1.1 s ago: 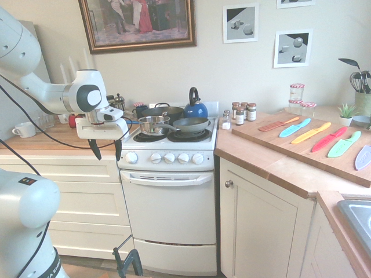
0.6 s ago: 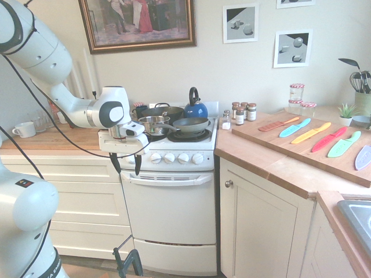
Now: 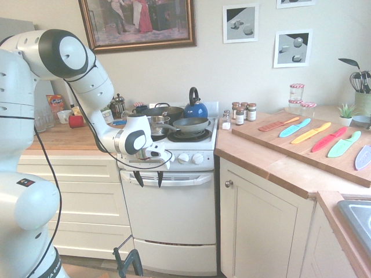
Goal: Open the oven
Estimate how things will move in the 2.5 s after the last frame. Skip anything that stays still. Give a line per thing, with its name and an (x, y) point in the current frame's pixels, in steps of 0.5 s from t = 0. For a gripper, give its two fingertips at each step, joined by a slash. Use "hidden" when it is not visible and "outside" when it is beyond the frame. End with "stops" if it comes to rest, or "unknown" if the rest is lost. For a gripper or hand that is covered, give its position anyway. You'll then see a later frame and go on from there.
white oven door: (170, 207) (170, 207) (170, 207) (169, 209) (166, 214) (165, 218)
robot gripper: (143, 187)/(159, 188) (147, 181)/(163, 181) (152, 182)/(168, 182) (158, 187)/(175, 187) (159, 202)/(177, 203) (159, 213)/(178, 215)

